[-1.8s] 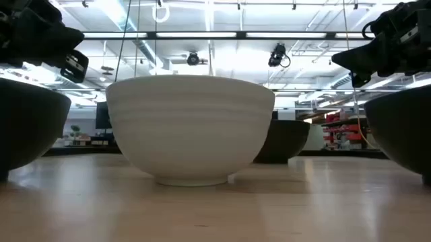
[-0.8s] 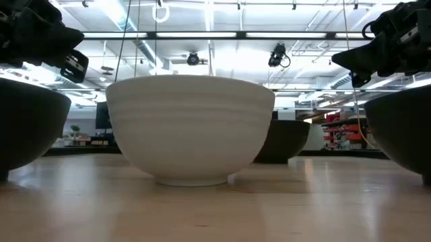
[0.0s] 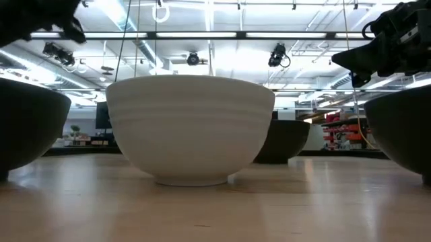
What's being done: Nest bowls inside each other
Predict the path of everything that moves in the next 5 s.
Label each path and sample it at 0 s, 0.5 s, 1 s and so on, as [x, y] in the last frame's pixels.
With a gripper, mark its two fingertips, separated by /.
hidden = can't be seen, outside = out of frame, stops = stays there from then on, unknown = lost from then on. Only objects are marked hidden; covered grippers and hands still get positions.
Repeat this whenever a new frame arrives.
black bowl: [274, 142] [274, 142] [274, 142] [274, 142] [274, 142] [274, 142] [274, 142] [274, 142] [274, 142] [278, 121] [284, 87]
robot's left gripper: outside [101, 3]/[100, 2] [106, 32]/[106, 30] [106, 35]/[106, 32] [106, 35]/[106, 33] [104, 41]/[106, 32] [95, 47]/[100, 40] [86, 71]/[92, 67] [83, 83]/[90, 81] [83, 92]/[91, 91] [87, 98]/[94, 97]
robot's right gripper: [332, 60]/[332, 61] [332, 60]/[331, 61] [327, 41]/[327, 41] [327, 41]/[326, 42] [319, 56]/[320, 57] [305, 54]/[308, 57] [297, 95]/[304, 98] [299, 121]/[306, 123] [290, 140]/[298, 142] [288, 144]/[289, 144] [291, 106]/[291, 106]

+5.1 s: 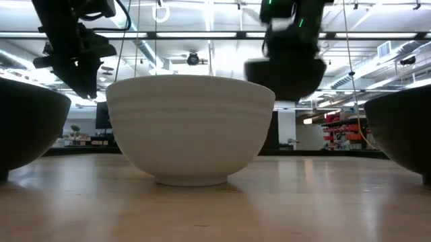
black bowl: [285, 80] [350, 37] [398, 33] [420, 77] [422, 98] [404, 109] [395, 117] [394, 122] [393, 126] stops
black bowl: [430, 134] [430, 134] [430, 134] [430, 131] [424, 130] [407, 136] [397, 136] stops
robot's left gripper: [87, 99]/[95, 98] [103, 107]/[110, 106] [108, 115]/[115, 113] [109, 115]/[114, 113] [110, 115]/[116, 113] [115, 116]/[121, 114] [118, 128]/[124, 126] [129, 126]/[135, 123] [131, 128]/[137, 125] [134, 145]/[139, 144] [158, 132]/[158, 132]
robot's right gripper: [296, 87]/[297, 87] [376, 28]/[376, 28] outside outside [421, 126]/[422, 129] [394, 110]/[396, 116] [381, 101]/[383, 107] [372, 79]/[373, 85] [375, 79]/[376, 84] [382, 74]/[382, 80] outside

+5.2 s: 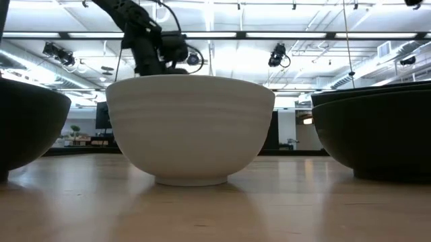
black bowl: [393, 126] [376, 122] [282, 128] hidden hidden hidden hidden hidden hidden hidden hidden
black bowl: [395, 136] [376, 136] [280, 137] hidden hidden hidden hidden hidden hidden hidden hidden
white bowl: hidden [192, 97] hidden hidden [192, 40] [207, 67] [223, 93] hidden hidden hidden hidden
robot's left gripper: [168, 122]/[169, 122] [175, 105]/[175, 105] [172, 106]/[173, 106] [169, 105]/[169, 105] [181, 60]/[181, 60] [196, 78]/[196, 78] [207, 114]/[207, 114] [208, 119]/[209, 118] [210, 115]/[216, 111] [202, 103]/[209, 98] [202, 87]/[205, 83]
robot's right gripper: outside outside [339, 159]/[339, 159] [264, 132]/[264, 132] [271, 121]/[271, 121] [297, 98]/[297, 98] [302, 94]/[302, 94] [300, 92]/[300, 92] [300, 92]/[300, 92] [295, 94]/[295, 94] [284, 90]/[284, 90]

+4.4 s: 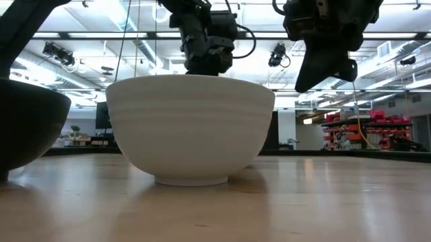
black bowl: [0, 128] [0, 128] [0, 128] [0, 128] [0, 128] [0, 128] [0, 128] [0, 128] [0, 127] [3, 126] [18, 122]
robot's left gripper: [206, 105]/[212, 99] [202, 89]/[207, 85] [212, 95]/[213, 94] [209, 118]/[210, 117] [210, 100]/[210, 100] [181, 65]/[182, 64] [116, 62]/[116, 62] [39, 64]/[42, 63] outside outside outside
robot's right gripper: [298, 93]/[298, 93] [284, 90]/[284, 90] [283, 90]/[283, 90] [284, 88]/[284, 88] [285, 87]/[285, 87] [292, 88]/[292, 89] [301, 76]/[300, 77] [306, 74]/[305, 74] [309, 72]/[309, 73] [313, 70]/[313, 71] [312, 70]/[312, 71]

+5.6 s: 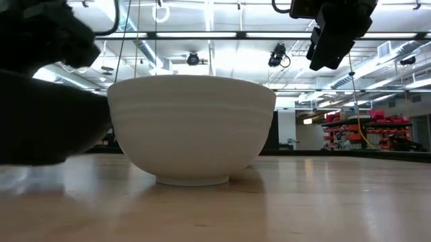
black bowl: [35, 117] [129, 46] [175, 44] [213, 46] [216, 64] [219, 82] [222, 96] hidden hidden hidden hidden
robot's left gripper: [5, 105]/[5, 105] [105, 58]/[105, 58] [172, 43]/[172, 43] [192, 69]/[192, 68] [192, 93]/[192, 93] [192, 105]/[193, 105] [193, 108]/[195, 106] [192, 108]/[199, 104] [202, 82]/[211, 75] [198, 85]/[201, 84] [195, 100]/[198, 99]

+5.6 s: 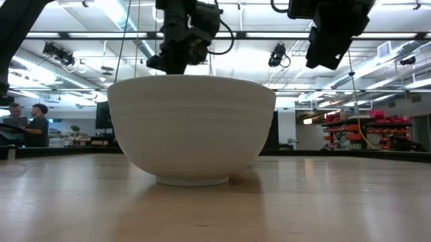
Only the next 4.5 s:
white bowl: [192, 129] [192, 129] [192, 129] [192, 129] [192, 129] [192, 129] [189, 129] [179, 123] [186, 98] [192, 74]
robot's left gripper: [175, 88]/[176, 88] [146, 94]/[147, 93] [118, 97]/[119, 97] [94, 95]/[94, 95] [95, 102]/[95, 102] [106, 109]/[106, 109] [110, 109]/[110, 108] [111, 108]/[111, 108] [112, 108]/[112, 107] [118, 107]/[118, 106]
robot's right gripper: [310, 68]/[310, 69] [287, 48]/[287, 49] [274, 50]/[274, 51] [256, 66]/[256, 67] [249, 69]/[255, 76] [259, 93]/[271, 100] [262, 94]/[274, 102] [250, 116]/[263, 123] [241, 138]/[253, 144] [244, 132]/[245, 132]

